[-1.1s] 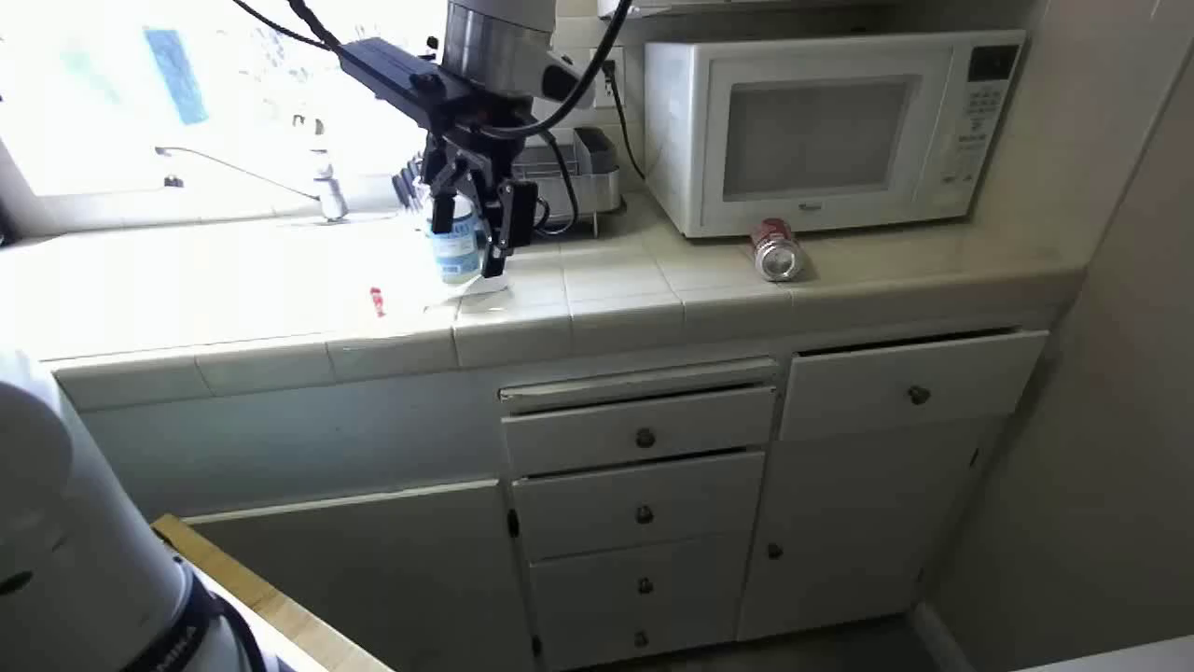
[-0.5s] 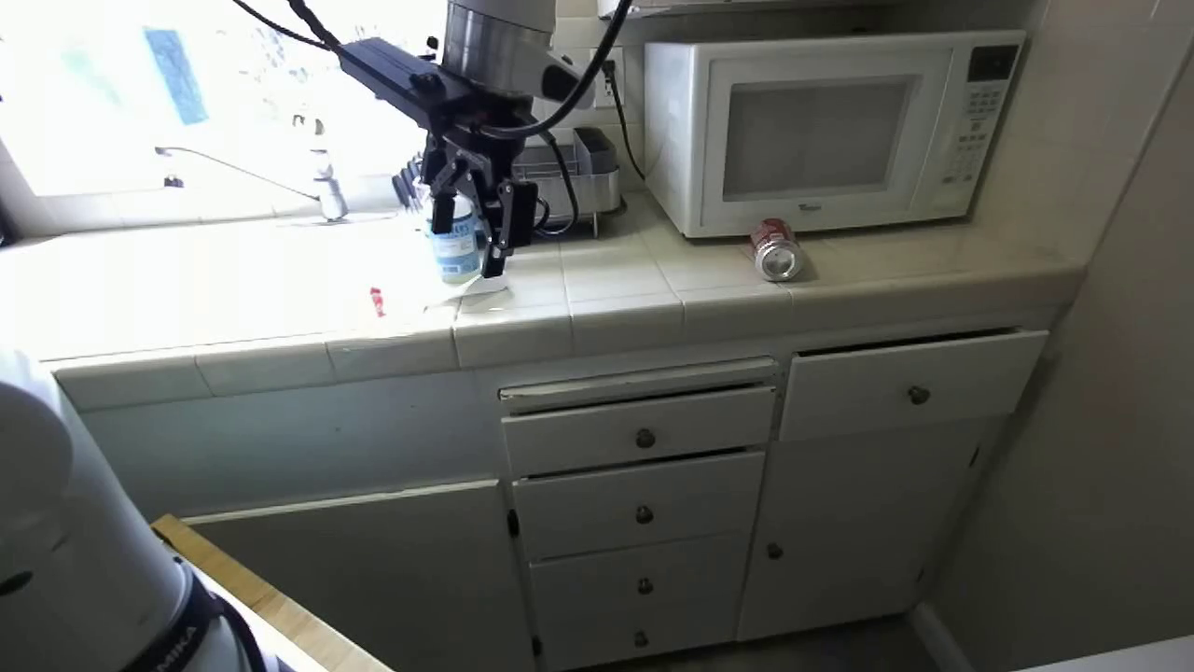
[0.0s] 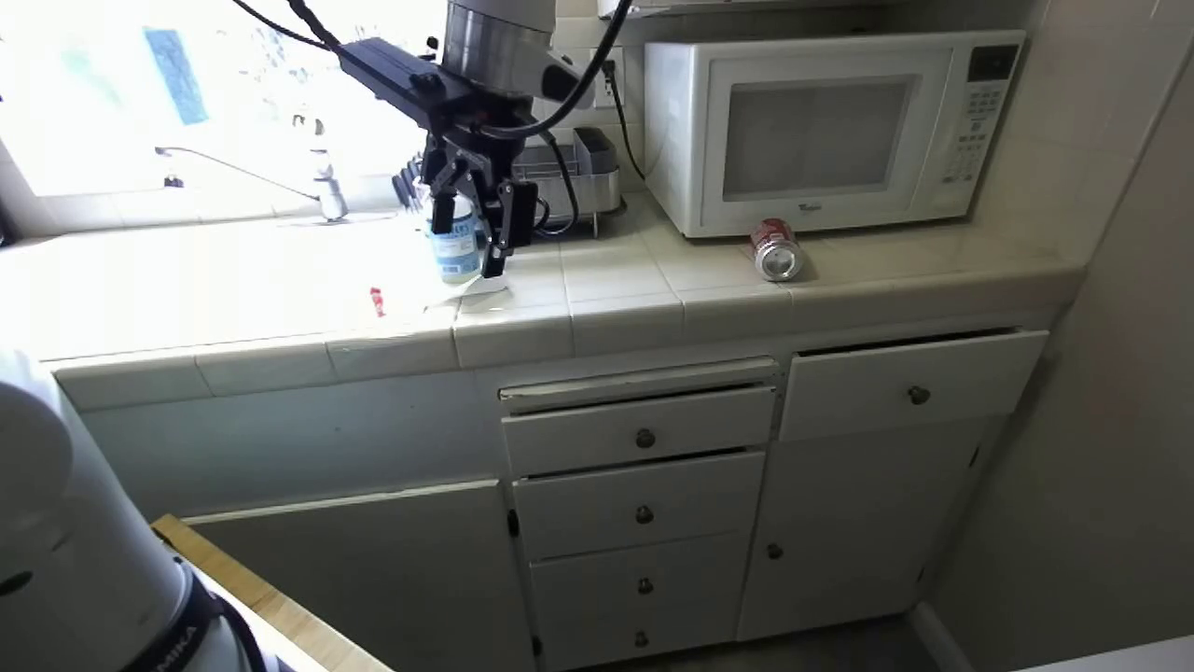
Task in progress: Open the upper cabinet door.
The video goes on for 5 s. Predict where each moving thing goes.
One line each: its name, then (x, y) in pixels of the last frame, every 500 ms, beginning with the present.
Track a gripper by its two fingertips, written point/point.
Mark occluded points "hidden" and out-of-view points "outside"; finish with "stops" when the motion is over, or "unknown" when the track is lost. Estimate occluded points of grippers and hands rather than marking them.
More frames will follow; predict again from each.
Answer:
black robot gripper: (440, 231)/(491, 274) (487, 196)/(544, 232) outside outside outside outside outside outside outside outside outside

